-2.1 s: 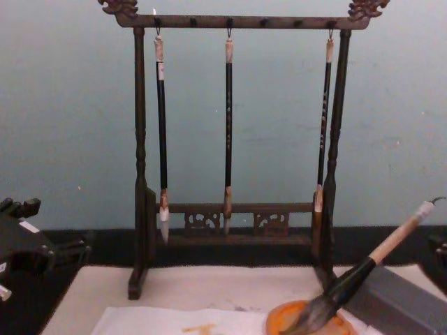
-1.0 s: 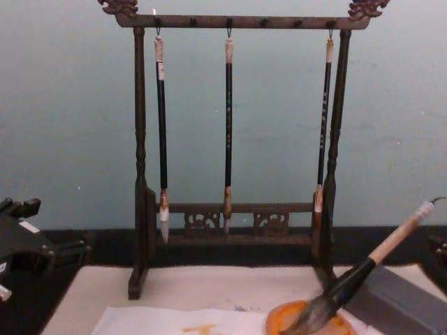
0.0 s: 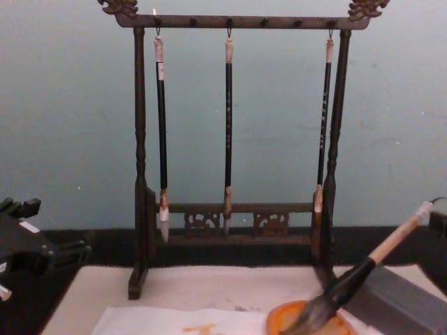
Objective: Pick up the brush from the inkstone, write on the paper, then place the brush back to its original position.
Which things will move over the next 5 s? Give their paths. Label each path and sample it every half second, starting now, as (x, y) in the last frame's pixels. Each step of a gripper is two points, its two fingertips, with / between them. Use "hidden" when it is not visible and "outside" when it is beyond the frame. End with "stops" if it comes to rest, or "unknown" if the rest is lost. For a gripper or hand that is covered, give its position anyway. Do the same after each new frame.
large calligraphy brush with wooden handle: (356, 275) (356, 275) (356, 275) (356, 275) (356, 275) (356, 275) (356, 271) (356, 263) (348, 245) (330, 211) (283, 223)
robot's right gripper: (435, 216)/outside outside (432, 197)/outside (410, 192)/(427, 233) (406, 191)/(423, 231) (409, 199)/(420, 224) (415, 208)/(418, 216) (416, 203)/(419, 211) (414, 164)/(418, 172) (385, 107)/(389, 114) (313, 93)/(320, 97)

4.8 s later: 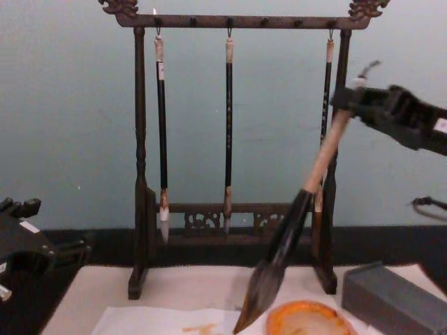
large calligraphy brush with wooden handle: (298, 211) (261, 241) (238, 267) (240, 272) (248, 262) (230, 257) (214, 265) (232, 270) (252, 257) (236, 249) (232, 261)
robot's right gripper: (335, 95)/(342, 99) (277, 102)/(285, 103) (243, 144)/(253, 143) (245, 151)/(254, 150) (260, 143)/(270, 141) (251, 134)/(260, 133) (221, 128)/(231, 126) (239, 148)/(248, 147) (265, 139)/(274, 138) (252, 116)/(261, 114) (223, 140)/(233, 138)

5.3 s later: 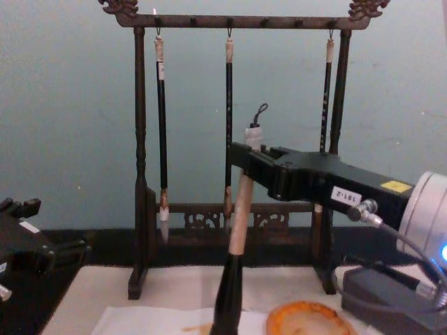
large calligraphy brush with wooden handle: (233, 271) (252, 259) (263, 239) (283, 205) (291, 201) (300, 192) (347, 168) (387, 218) (382, 253) (374, 269) (367, 275)
robot's right gripper: (237, 147)/(247, 145) (258, 144)/(268, 143) (270, 123)/(280, 121) (306, 85)/(316, 84) (307, 87)/(317, 86) (313, 73)/(323, 74) (425, 55)/(431, 63) outside outside (446, 201)/outside (434, 205)/(438, 214)

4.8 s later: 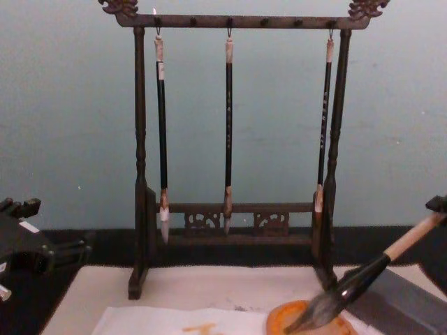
large calligraphy brush with wooden handle: (369, 271) (363, 281) (365, 284) (367, 286) stops
robot's right gripper: (438, 204)/(442, 213) (431, 211)/(435, 220) (432, 215)/(436, 224) (429, 209)/(437, 228) (423, 198)/(443, 239) (428, 197)/outside outside outside outside stops

